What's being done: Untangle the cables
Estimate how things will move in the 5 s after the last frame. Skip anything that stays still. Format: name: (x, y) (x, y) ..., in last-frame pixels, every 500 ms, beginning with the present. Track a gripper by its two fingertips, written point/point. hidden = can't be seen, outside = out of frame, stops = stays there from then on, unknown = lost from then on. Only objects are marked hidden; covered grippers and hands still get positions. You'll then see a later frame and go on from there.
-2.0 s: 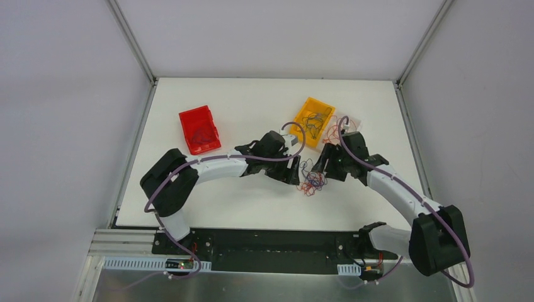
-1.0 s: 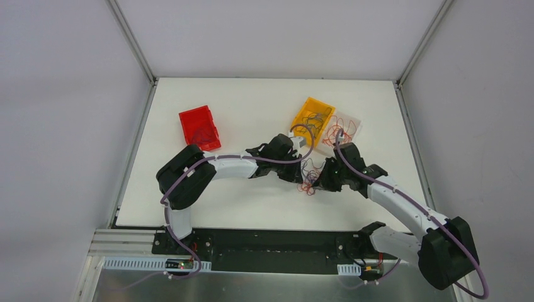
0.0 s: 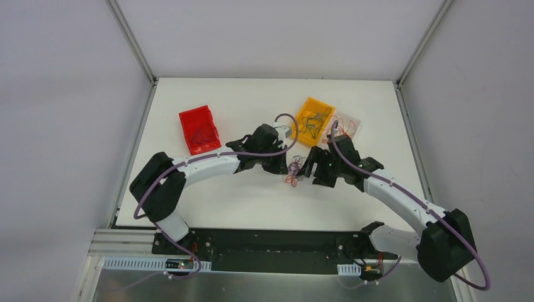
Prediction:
orange cable: (292, 177) (291, 179) (291, 179) (279, 178) (258, 177) (258, 177) (258, 176) (256, 174) (248, 171) (229, 170) (232, 171)
dark purple cable: (295, 169) (294, 172) (294, 171) (284, 171) (260, 168) (259, 168) (259, 167) (264, 166) (290, 166) (334, 169) (318, 157)
dark purple cable: (295, 170) (294, 173) (294, 173) (284, 172) (261, 169) (260, 169) (260, 169) (263, 167) (284, 165) (328, 171) (313, 165)
robot's left gripper: (288, 172)/(288, 172) (286, 175)/(286, 175) (286, 175)/(286, 175) (269, 172)/(269, 172) (253, 173)/(253, 173) (254, 173)/(255, 173) (255, 174)/(255, 174) (250, 173)/(250, 173) (231, 167)/(232, 167) (212, 163)/(212, 163) (223, 166)/(223, 166)
robot's right gripper: (298, 175)/(313, 181) (292, 167)/(299, 171) (293, 170)/(293, 170) (321, 162)/(321, 162) (309, 168)/(321, 175) (265, 165)/(275, 170) (256, 169)/(260, 171) (278, 165)/(278, 165) (323, 164)/(323, 164) (346, 160)/(346, 160) (333, 147)/(333, 147)

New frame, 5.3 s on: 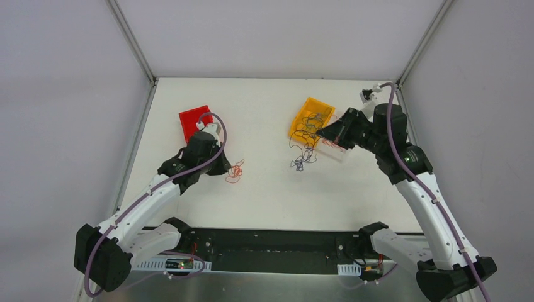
orange cable: (235, 172) (249, 152) (284, 133) (327, 127) (337, 132) (339, 133) (339, 133) hidden hidden hidden hidden
dark purple cable: (304, 148) (304, 153) (327, 160) (354, 163) (345, 167) (322, 162) (295, 151) (271, 158) (273, 163) (273, 169) (271, 175)
dark purple cable: (300, 161) (300, 164) (321, 173) (347, 177) (337, 184) (315, 178) (291, 164) (271, 173) (273, 178) (272, 180) (269, 184)
robot's left gripper: (230, 165)/(230, 165) (239, 142)/(239, 142) (282, 118)/(282, 118) (338, 107)/(338, 107) (331, 122)/(337, 123) (296, 120)/(314, 128) (253, 158)/(270, 171) (249, 153)/(267, 168) (255, 151)/(271, 166) (263, 148)/(278, 164) (276, 144)/(288, 161)
robot's right gripper: (318, 132)/(318, 132) (312, 135)/(312, 135) (341, 147)/(341, 147) (367, 152)/(367, 152) (366, 152)/(366, 152) (336, 146)/(336, 146) (300, 131)/(300, 131) (275, 140)/(275, 140) (276, 147)/(276, 147) (275, 151)/(275, 151) (269, 152)/(269, 152)

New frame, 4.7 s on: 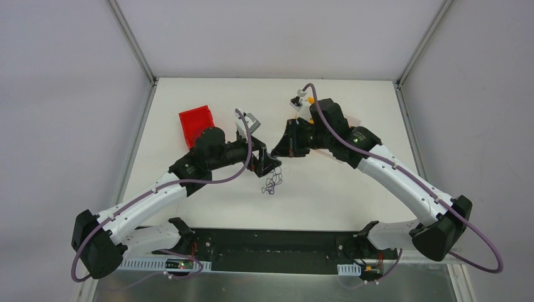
dark purple cable: (273, 175) (269, 174) (263, 166) (263, 156) (266, 145) (257, 137) (222, 132) (201, 131) stops
dark purple cable: (271, 184) (267, 184) (260, 180) (263, 179) (268, 171) (278, 165) (301, 171) (312, 171) (310, 167) (307, 163) (290, 160)
robot's left gripper: (266, 145)/(281, 161) (282, 151)/(285, 156) (275, 145)/(275, 145) (276, 133)/(276, 133) (280, 126)/(280, 127) (269, 111)/(269, 111) (187, 89)/(188, 88) (188, 90)/(189, 90) (187, 98)/(187, 98) (193, 116)/(194, 115) (185, 108)/(207, 98)
robot's right gripper: (272, 154)/(272, 154) (268, 145)/(268, 145) (279, 156)/(294, 155) (274, 174)/(286, 169) (258, 178)/(270, 168) (261, 165)/(261, 165) (302, 175)/(302, 175) (308, 173)/(308, 173) (306, 168)/(306, 168) (303, 165)/(303, 165) (290, 164)/(290, 164)

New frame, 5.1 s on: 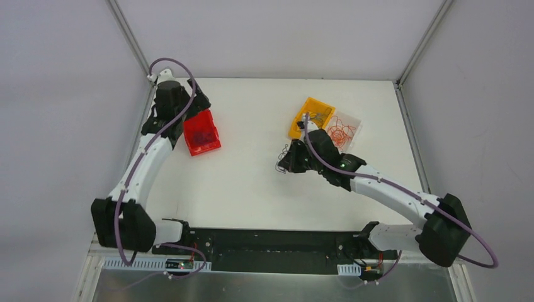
dark purple cable: (284, 159) (229, 136) (213, 136) (203, 137) (202, 138) (201, 138) (201, 138) (201, 137) (201, 137) stops
robot's left gripper: (184, 109)/(206, 98) (162, 142)/(187, 131) (143, 160)/(171, 148) (138, 161)/(167, 149) (141, 160)/(169, 148) (142, 160)/(170, 148) (174, 154)/(198, 145) (194, 158)/(215, 147) (185, 155)/(208, 149) (176, 159)/(198, 155) (179, 149)/(201, 147)
robot's right gripper: (280, 163)/(280, 163) (227, 143)/(227, 143) (201, 136)/(201, 136) (194, 123)/(194, 123) (187, 125)/(193, 124) (194, 133)/(207, 130) (254, 133)/(273, 130) (327, 145)/(347, 152) (350, 151)/(371, 161) (355, 146)/(373, 154) (352, 144)/(373, 153)

